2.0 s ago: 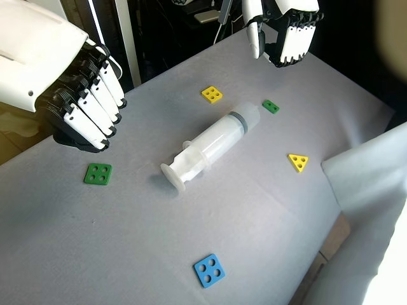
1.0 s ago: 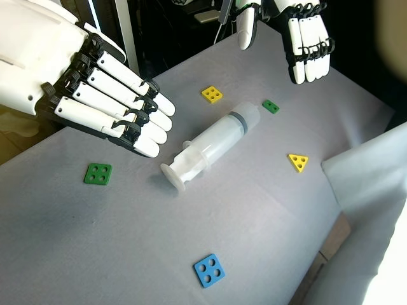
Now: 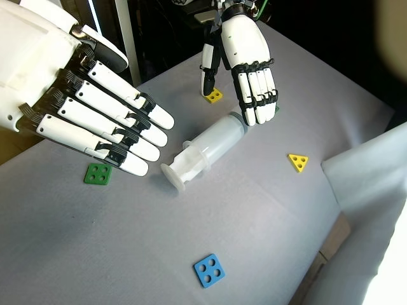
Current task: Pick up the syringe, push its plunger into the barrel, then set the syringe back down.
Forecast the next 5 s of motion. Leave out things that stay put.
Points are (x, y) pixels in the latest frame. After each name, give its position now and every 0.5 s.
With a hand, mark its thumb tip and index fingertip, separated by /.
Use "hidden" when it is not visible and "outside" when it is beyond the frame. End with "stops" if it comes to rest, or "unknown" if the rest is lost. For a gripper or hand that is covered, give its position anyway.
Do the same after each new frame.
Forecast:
large translucent plastic syringe: (212, 145) (212, 145) (212, 145) (211, 143) (209, 140) (207, 138) (205, 136) (209, 132) (212, 127) (209, 125) (215, 124)
left robot hand: (126, 66)/(172, 125) (125, 73)/(168, 135) (127, 71)/(169, 132) (129, 65)/(170, 132) (133, 53)/(171, 136) (132, 39)/(169, 134) (123, 39)/(154, 145) (113, 46)/(141, 159) (81, 100)/(110, 193) (108, 108)/(128, 181) (135, 101)/(149, 176)
right robot hand: (205, 95)/(251, 124) (201, 105)/(228, 140) (203, 122)/(230, 158) (200, 127)/(225, 163) (203, 128)/(227, 163) (201, 126)/(222, 161) (196, 124)/(217, 156) (200, 118)/(222, 152) (205, 112)/(229, 149) (202, 108)/(226, 148) (206, 108)/(232, 147)

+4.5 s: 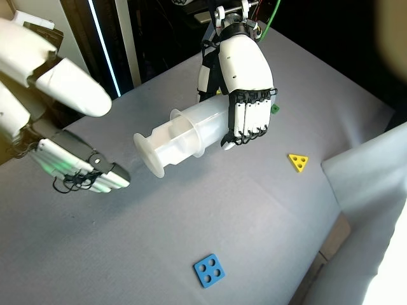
large translucent plastic syringe: (209, 125) (215, 124) (221, 123) (227, 123) (231, 119) (236, 116) (229, 116) (221, 119) (214, 121) (207, 123) (205, 124)
left robot hand: (108, 108)/(128, 181) (135, 101)/(149, 176) (162, 95)/(170, 170) (188, 88)/(191, 165) (197, 80)/(202, 154) (206, 71)/(212, 144) (186, 63)/(199, 141) (157, 49)/(182, 134) (144, 45)/(181, 121) (134, 66)/(176, 129) (133, 78)/(175, 145)
right robot hand: (202, 108)/(226, 148) (206, 108)/(232, 147) (211, 109)/(238, 146) (216, 109)/(244, 145) (216, 108)/(244, 144) (217, 108)/(244, 144) (211, 105)/(234, 145) (204, 107)/(222, 147) (198, 112)/(213, 147) (193, 115)/(205, 147) (192, 116)/(205, 148)

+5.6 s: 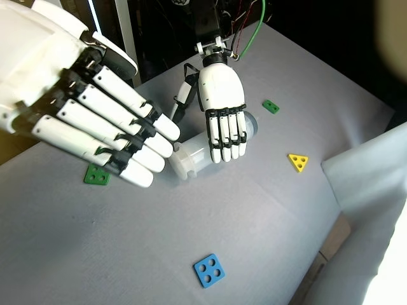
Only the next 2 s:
left robot hand: (135, 72)/(178, 135) (140, 41)/(180, 110) (140, 44)/(167, 105) (139, 56)/(151, 105) (137, 68)/(135, 105)
right robot hand: (173, 123)/(216, 161) (163, 95)/(210, 162) (183, 82)/(204, 129) (210, 73)/(199, 88) (236, 64)/(194, 46)

